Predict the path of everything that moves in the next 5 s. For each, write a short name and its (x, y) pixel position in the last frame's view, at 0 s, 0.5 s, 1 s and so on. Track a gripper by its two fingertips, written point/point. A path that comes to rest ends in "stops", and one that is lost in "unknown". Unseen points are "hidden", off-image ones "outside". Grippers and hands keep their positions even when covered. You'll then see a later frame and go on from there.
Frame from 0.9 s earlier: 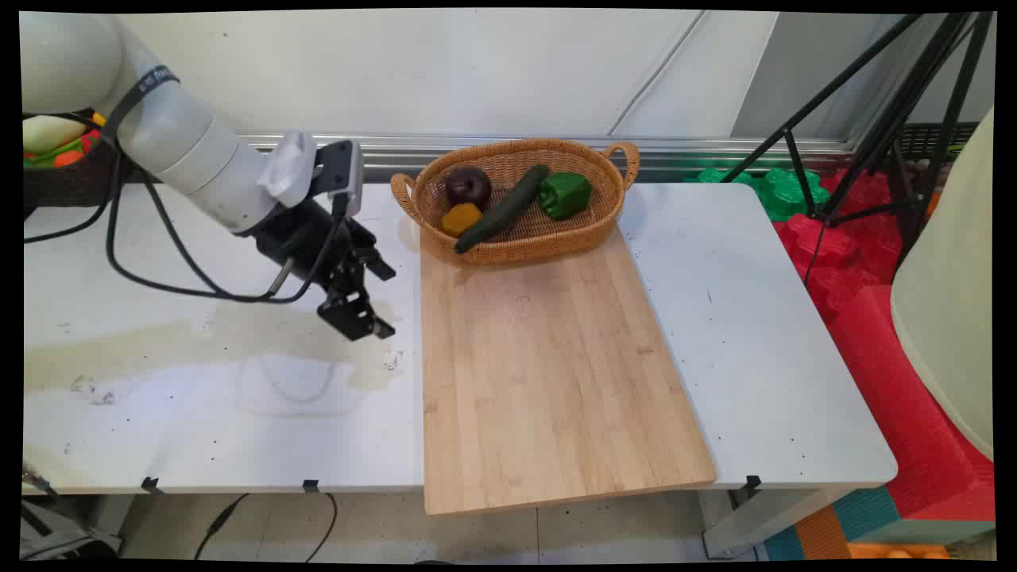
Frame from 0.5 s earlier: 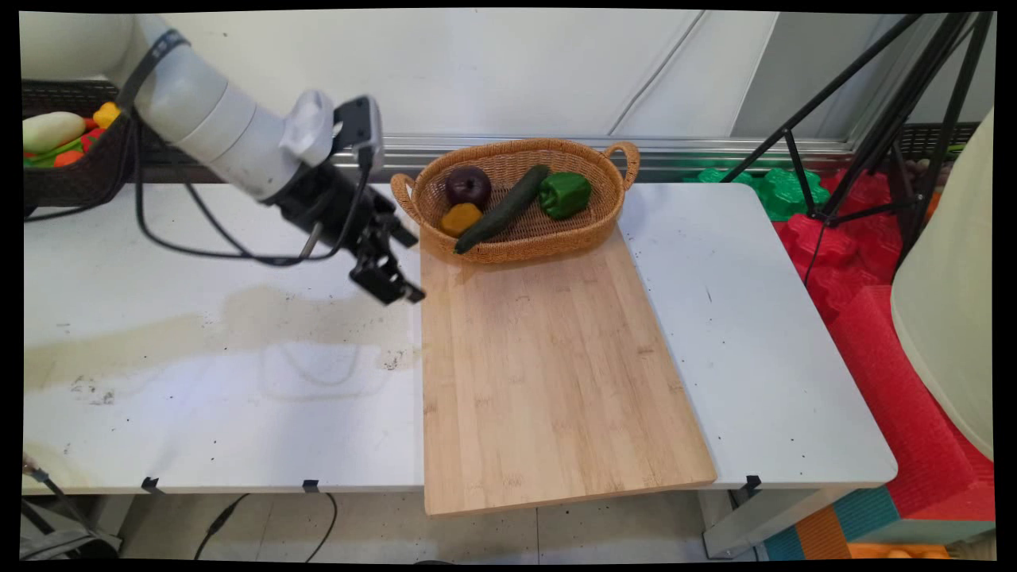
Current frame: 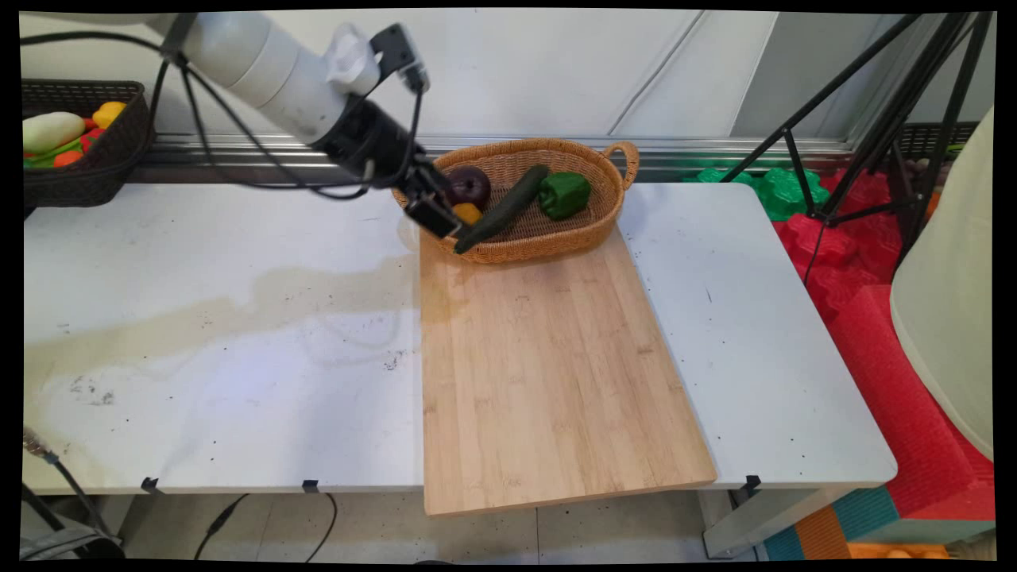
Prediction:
dark green cucumber: (504, 208) (504, 208) (504, 208) (504, 208) (504, 210) (502, 206) (501, 186) (525, 176) (541, 211) (537, 253) (525, 275)
black robot gripper: (454, 199)/(462, 232) (483, 185)/(494, 208) (496, 192)/(518, 213) (493, 197)/(525, 221) (494, 203)/(528, 227) (499, 201)/(518, 218) (503, 182)/(519, 198) (530, 173)/(544, 192) (546, 209)/(559, 230) (541, 253)/(550, 276) (526, 277)/(534, 300)

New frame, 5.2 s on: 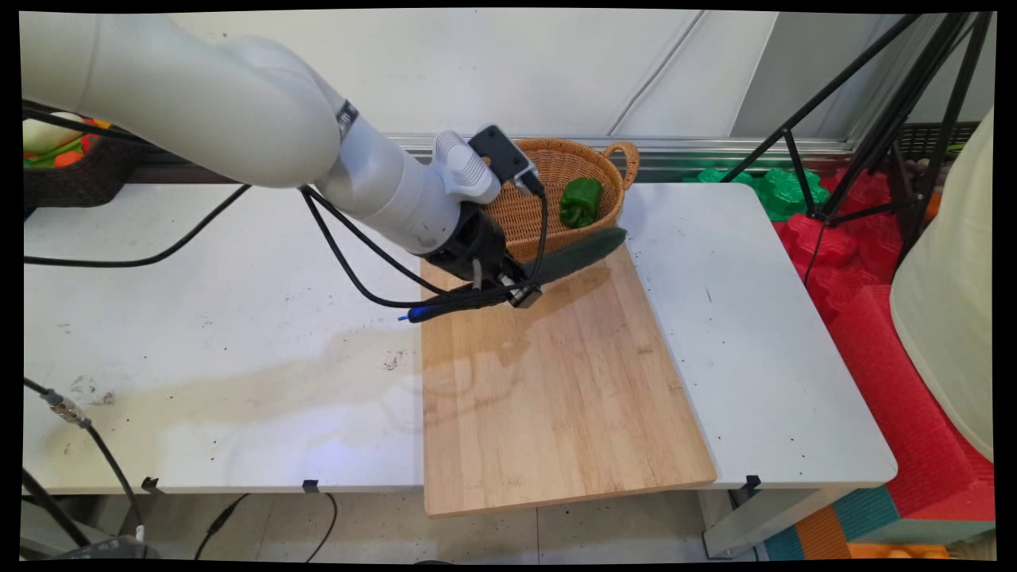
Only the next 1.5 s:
dark green cucumber: (520, 280) (521, 289) (522, 298) (523, 307)
black robot gripper: (520, 283)/(528, 305) (519, 291)/(527, 313) (519, 299)/(525, 320) (518, 307)/(524, 327)

